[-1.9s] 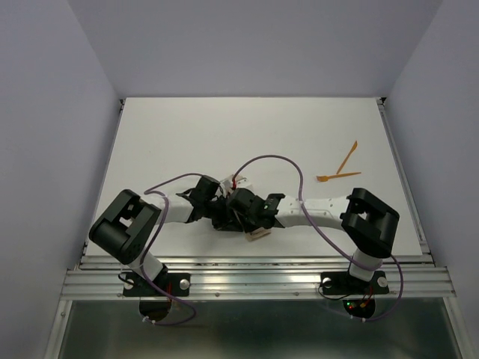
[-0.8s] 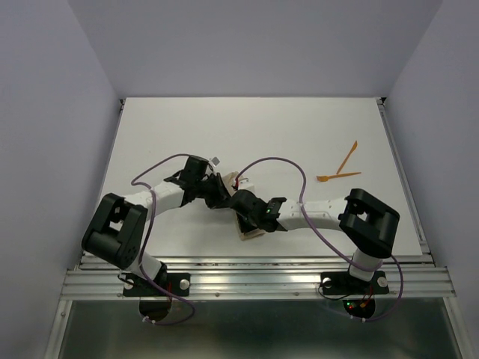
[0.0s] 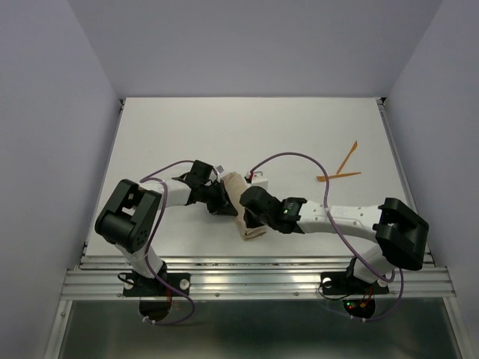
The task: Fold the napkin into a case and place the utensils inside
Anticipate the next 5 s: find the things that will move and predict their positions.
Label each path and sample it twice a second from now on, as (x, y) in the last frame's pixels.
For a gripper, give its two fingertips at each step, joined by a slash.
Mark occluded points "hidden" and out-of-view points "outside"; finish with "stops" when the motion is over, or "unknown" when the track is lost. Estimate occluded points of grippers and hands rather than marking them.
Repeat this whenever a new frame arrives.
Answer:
robot's left gripper: (237, 213)/(237, 213) (237, 213)/(237, 213) (233, 186)/(233, 186) (233, 194)/(233, 194) (231, 194)/(231, 194) (231, 187)/(231, 187) (232, 184)/(232, 184) (235, 180)/(235, 180) (234, 178)/(234, 178) (221, 162)/(221, 162) (182, 161)/(182, 161)
robot's right gripper: (245, 217)/(245, 217) (243, 228)/(243, 228) (240, 228)/(240, 228) (240, 228)/(240, 228) (240, 228)/(240, 228) (240, 228)/(240, 228) (240, 228)/(240, 228) (240, 228)/(240, 228) (241, 229)/(241, 229) (231, 210)/(238, 207) (233, 213)/(242, 208)

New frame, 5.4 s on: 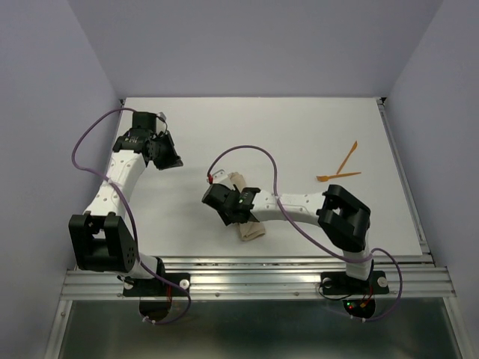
beige cloth napkin: (243, 206) (242, 206) (240, 206) (219, 207) (219, 204) (220, 201) (226, 201) (231, 200) (235, 199) (238, 198) (239, 198)
robot's left gripper: (182, 164)/(182, 164) (183, 166)/(183, 166) (179, 166)/(179, 166) (168, 164)/(168, 164) (164, 163)/(164, 163) (165, 163)/(165, 163) (165, 163)/(165, 163) (165, 163)/(165, 163) (166, 163)/(166, 163) (195, 168)/(195, 168) (225, 178)/(225, 178)
robot's right gripper: (229, 213)/(238, 208) (231, 214)/(235, 211) (230, 212)/(230, 212) (214, 212)/(214, 212) (206, 202)/(206, 202) (219, 198)/(219, 198) (228, 198)/(228, 198) (234, 198)/(234, 198) (242, 197)/(242, 197) (247, 192)/(254, 196) (252, 204)/(252, 204)

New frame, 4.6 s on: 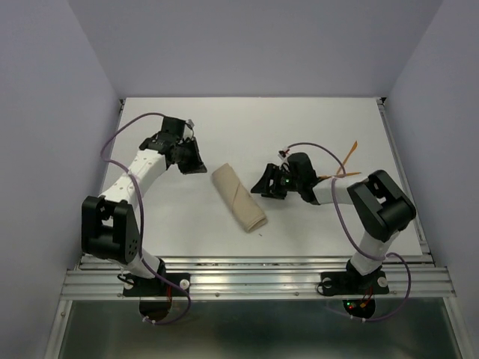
beige cloth napkin: (239, 198) (239, 198) (239, 196) (239, 188) stops
orange plastic fork: (338, 176) (338, 176) (338, 176) (338, 176) (338, 176) (338, 176) (339, 179) (333, 192) (299, 199) (296, 196) (295, 196)
robot's left gripper: (205, 170)/(205, 170) (225, 179)/(225, 179) (224, 181)/(224, 181) (217, 161)/(217, 161) (213, 149)/(213, 149) (214, 152)/(214, 152) (216, 152)/(216, 152) stops
robot's right gripper: (251, 191)/(259, 194) (251, 213)/(251, 213) (258, 215)/(258, 215) (267, 186)/(278, 185) (324, 163)/(339, 172) (323, 169)/(337, 179) (333, 176)/(336, 179) (327, 202)/(327, 202) (299, 206)/(299, 206) (298, 203)/(299, 203) (298, 199)/(298, 199)

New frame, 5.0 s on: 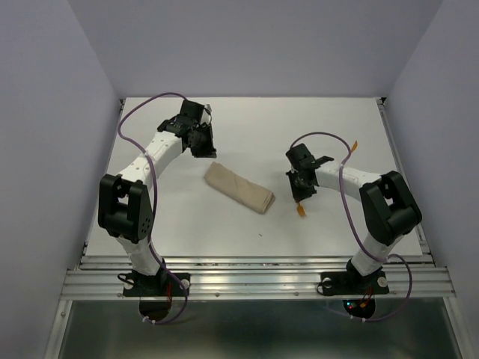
orange plastic fork: (295, 196) (296, 188) (271, 186) (265, 194) (261, 191) (253, 188) (247, 185) (244, 181) stops
robot's left gripper: (216, 156)/(216, 156) (212, 155)/(212, 155) (213, 165)/(213, 165) (214, 172)/(214, 172) stops
robot's right gripper: (298, 199)/(298, 199) (299, 195)/(299, 195) (271, 191)/(271, 191) (267, 194)/(267, 194) (264, 193)/(264, 193) (255, 190)/(255, 190) (251, 187)/(251, 187) (247, 183)/(247, 183) (245, 180)/(245, 180) (244, 181)/(246, 178) (245, 177)/(249, 170)

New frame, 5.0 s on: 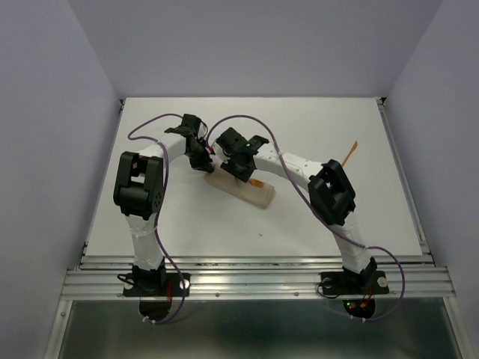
orange plastic knife: (347, 157) (347, 157) (347, 157) (347, 157) (336, 148) (329, 142) (329, 142) (326, 144) (321, 147) (319, 151) (304, 164)
robot's left gripper: (213, 171)/(213, 171) (213, 170)/(213, 170) (207, 167)/(207, 167) (199, 155)/(199, 155) (196, 151)/(196, 151) (196, 153)/(196, 153) (195, 152)/(195, 152) (198, 152)/(198, 152) stops
robot's right gripper: (245, 177)/(249, 170) (255, 163)/(262, 157) (343, 144)/(360, 154) (337, 162)/(351, 170) (303, 138)/(316, 143) (315, 123)/(333, 126) (324, 133)/(341, 138) (314, 148)/(330, 152) (317, 146)/(326, 147) (319, 147)/(319, 147) (306, 167)/(306, 167)

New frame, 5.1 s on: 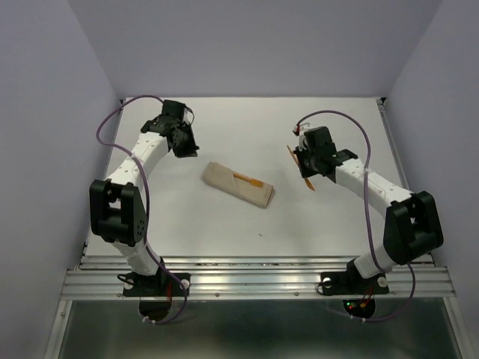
orange plastic knife: (301, 168) (275, 188) (268, 197) (263, 195) (252, 189) (245, 188) (242, 188) stops
robot's left gripper: (196, 154)/(196, 154) (194, 162)/(194, 162) (196, 168)/(196, 168) (197, 170)/(197, 170) (199, 171)/(199, 171) (201, 172)/(201, 172) (201, 173)/(201, 173) (202, 173)/(202, 173) (202, 173)/(202, 173) (202, 173)/(202, 173) (194, 159)/(194, 159)
robot's right gripper: (303, 169)/(303, 169) (278, 188)/(278, 188) (270, 197)/(270, 197) (264, 195)/(264, 195) (253, 189)/(253, 189) (244, 186)/(244, 186) (241, 188)/(241, 188) (239, 189)/(240, 188) (240, 189)/(243, 183) (245, 179)/(260, 160) (308, 156)/(334, 160)

